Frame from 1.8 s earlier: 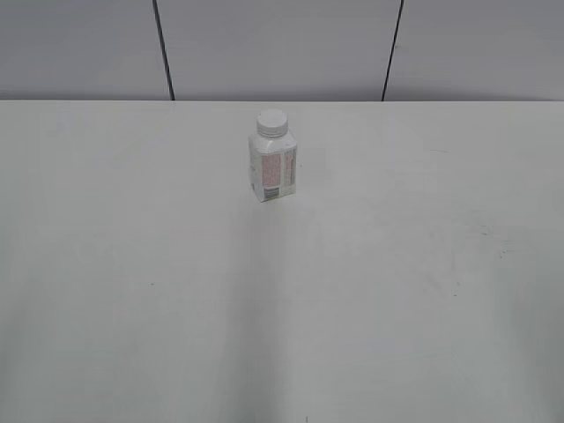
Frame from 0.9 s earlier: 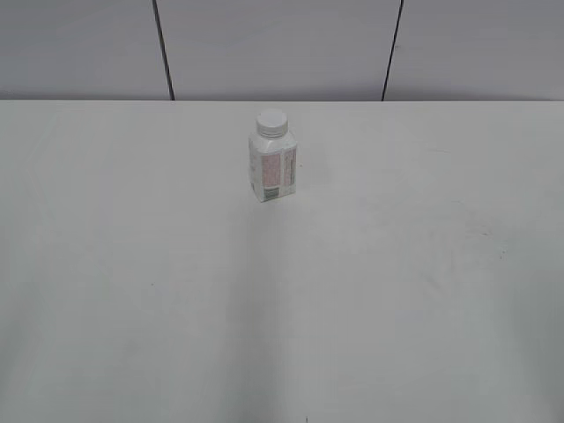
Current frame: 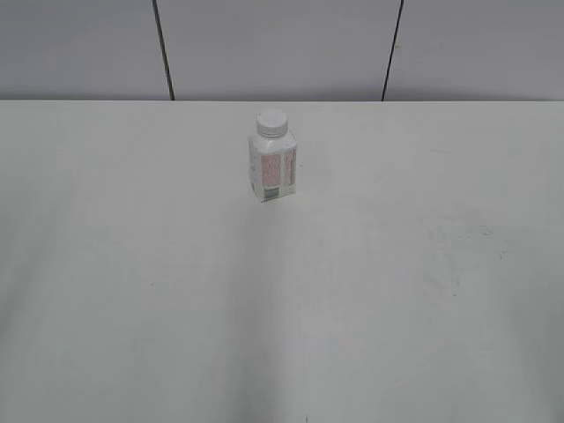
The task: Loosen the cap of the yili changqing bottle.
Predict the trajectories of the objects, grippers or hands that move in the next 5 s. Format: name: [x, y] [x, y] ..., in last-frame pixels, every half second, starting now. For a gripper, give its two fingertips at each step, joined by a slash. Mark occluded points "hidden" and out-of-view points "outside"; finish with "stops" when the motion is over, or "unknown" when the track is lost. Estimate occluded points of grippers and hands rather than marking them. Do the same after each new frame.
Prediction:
white yogurt drink bottle: [272, 160] [272, 160] [272, 160] [272, 160] [272, 160] [272, 160] [272, 160] [272, 160] [273, 165] [273, 180] [274, 194]
white bottle cap: [272, 122] [272, 122] [272, 122] [272, 122] [272, 122] [272, 122] [272, 122] [272, 122] [273, 126] [275, 138] [276, 151]
robot's left gripper: outside outside [21, 86]/[64, 104] [142, 123]/[166, 151] [211, 120]/[234, 148] [237, 140]/[258, 165] [262, 148]/[281, 172] [273, 150]/[291, 173] [275, 153]/[292, 175] [278, 157]/[290, 172] [285, 160]/[294, 178]

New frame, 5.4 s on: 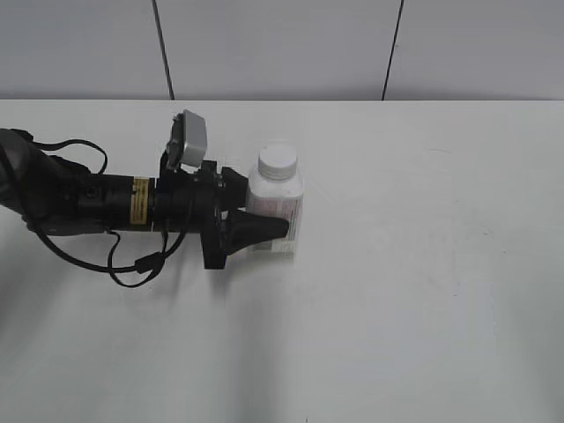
white yogurt drink bottle: [275, 204] [276, 224] [275, 232] [276, 234] stops
white bottle cap: [278, 160] [279, 184] [279, 194] [279, 196] [279, 198] stops
robot's left gripper: [284, 198]/[289, 221] [283, 227]/[287, 251] [283, 225]/[288, 249] [285, 233]/[288, 258] stops
robot's right gripper: outside outside outside outside outside outside outside [518, 173]/outside [374, 137]/[432, 158] [271, 137]/[324, 150] [247, 171]/[300, 181]

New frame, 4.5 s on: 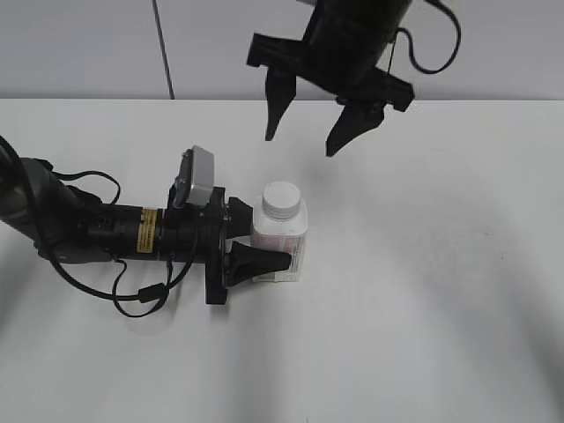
white bottle cap: [282, 199] [282, 199] [282, 199] [282, 199] [283, 199] [283, 199] [283, 199] [283, 199] [282, 198] [281, 196] [279, 181]
robot's right gripper: [273, 134]/[326, 148] [247, 171]/[300, 181] [253, 179]/[305, 187] [260, 183]/[305, 189] [260, 198]/[304, 203] [262, 199]/[299, 203] [264, 208]/[291, 196] [274, 214]/[281, 191] [281, 215]/[272, 190] [282, 213]/[271, 187] [280, 198]/[268, 172]

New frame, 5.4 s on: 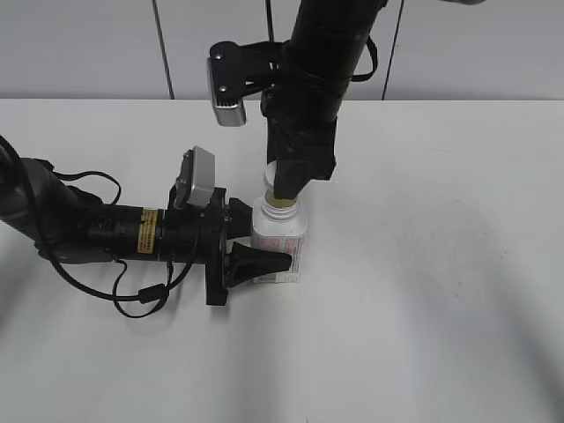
white bottle cap: [283, 177] [317, 153] [398, 130] [473, 190] [518, 227] [516, 230] stops
robot's left gripper: [289, 235]/[292, 260] [289, 235]/[292, 260] [289, 235]/[292, 260] [289, 235]/[292, 260] [289, 235]/[292, 260] [289, 235]/[292, 260] [289, 235]/[292, 260] [289, 225]/[294, 266] [289, 195]/[293, 240] [277, 127]/[287, 167] [68, 49]/[120, 70]
robot's right gripper: [284, 194]/[275, 168] [305, 168]/[312, 144] [380, 141]/[402, 132] [474, 195]/[501, 195] [503, 232]/[531, 234] [502, 234]/[537, 235] [497, 231]/[536, 237] [510, 185]/[550, 190] [524, 157]/outside [543, 140]/outside outside

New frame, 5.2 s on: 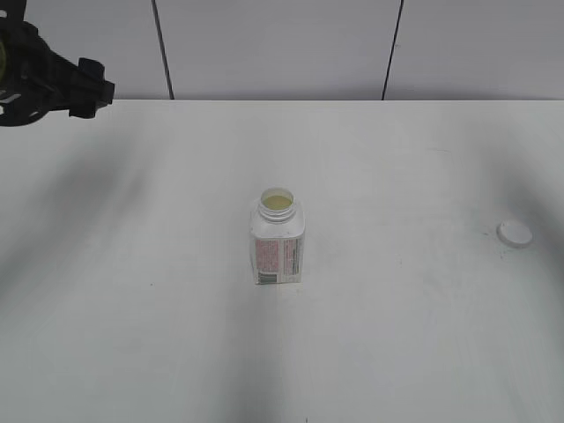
robot's left gripper: [42, 73]/[97, 85] [26, 110]/[87, 109] outside/[23, 115] outside outside stops

